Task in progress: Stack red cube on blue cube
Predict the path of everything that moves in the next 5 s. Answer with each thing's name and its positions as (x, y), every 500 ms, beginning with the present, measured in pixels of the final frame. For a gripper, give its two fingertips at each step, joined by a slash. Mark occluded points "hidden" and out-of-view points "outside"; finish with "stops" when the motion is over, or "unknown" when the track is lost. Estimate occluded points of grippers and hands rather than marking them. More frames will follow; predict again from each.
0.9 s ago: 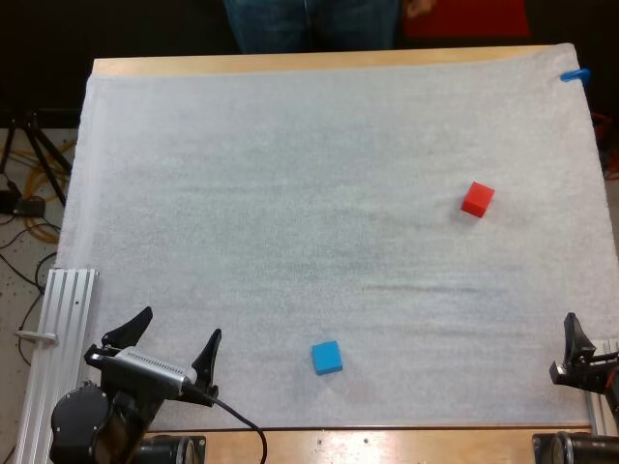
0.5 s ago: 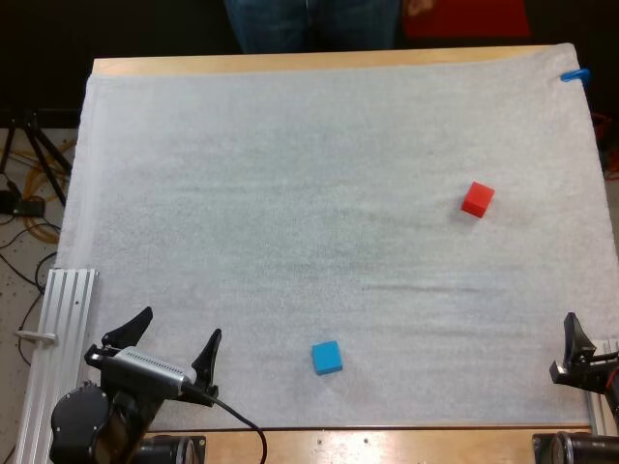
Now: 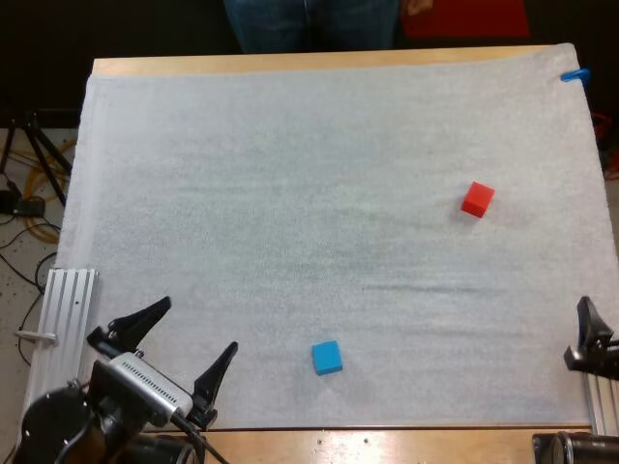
robot's left gripper: (170, 309)/(229, 348) (202, 299)/(252, 351) (204, 295)/(255, 346) (205, 295)/(255, 346) (205, 295)/(255, 347) (208, 297)/(257, 349) (208, 297)/(257, 349) (206, 305)/(255, 356) (201, 352)/(246, 399) (193, 372)/(236, 425) (193, 371)/(236, 425)
robot's right gripper: (585, 306)/outside (584, 252)/outside (534, 192)/(595, 166) (467, 167)/(515, 145) (453, 176)/(497, 159) (459, 190)/(502, 182) (470, 194)/(493, 190) (469, 164)/(496, 155) (399, 223)/(422, 204) (329, 303)/(348, 279) (308, 341)/(324, 318)

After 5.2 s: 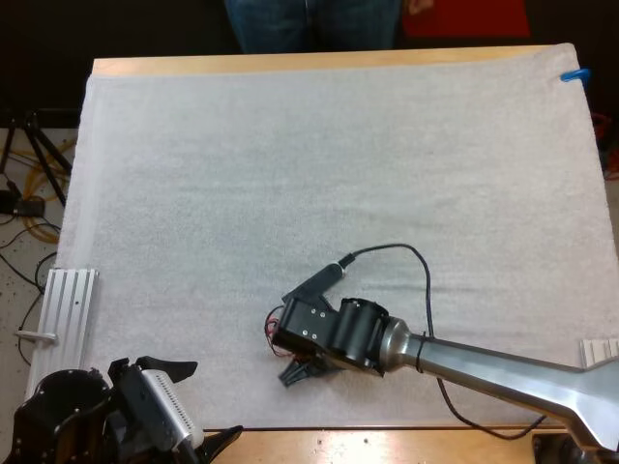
robot's left gripper: (193, 371)/(236, 425) (193, 371)/(236, 425) (193, 371)/(236, 425) (196, 354)/(240, 410) (230, 231)/(281, 277) (161, 169)/(221, 191) (140, 180)/(206, 204) (136, 273)/(207, 310) (142, 358)/(210, 393) (136, 351)/(203, 375) (146, 323)/(208, 338)
robot's right gripper: (310, 347)/(327, 325) (311, 353)/(327, 333) (305, 356)/(330, 324) (297, 318)/(327, 282) (390, 204)/(426, 178) (528, 145)/(575, 130) outside (611, 270)/outside (585, 339)/outside (568, 342)/outside (559, 322)/(614, 306)

